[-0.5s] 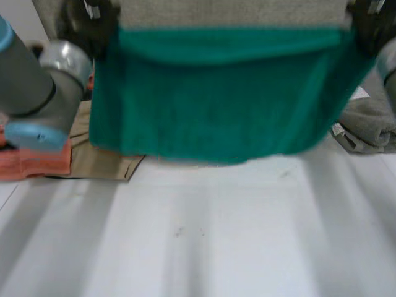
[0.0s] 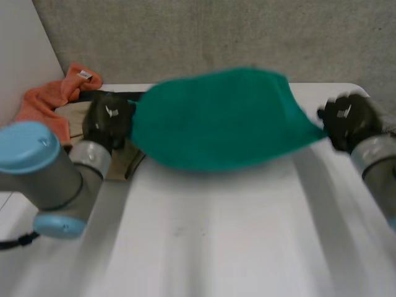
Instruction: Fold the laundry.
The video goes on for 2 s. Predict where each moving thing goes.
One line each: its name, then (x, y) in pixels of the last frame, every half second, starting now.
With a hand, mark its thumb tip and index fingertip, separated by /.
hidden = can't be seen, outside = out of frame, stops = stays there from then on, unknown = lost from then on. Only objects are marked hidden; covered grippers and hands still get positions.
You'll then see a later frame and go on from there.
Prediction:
green towel: (221, 121) (207, 166) (209, 165) (209, 162) (209, 160)
left black-gloved robot hand: (125, 133)/(133, 116) (118, 173)/(130, 153) (116, 192)/(129, 174) (112, 182)/(124, 166) (108, 174)/(120, 159)
right black-gloved robot hand: (332, 136)/(322, 123) (326, 189)/(314, 170) (329, 187)/(319, 170) (331, 191)/(319, 173) (332, 194)/(320, 176)

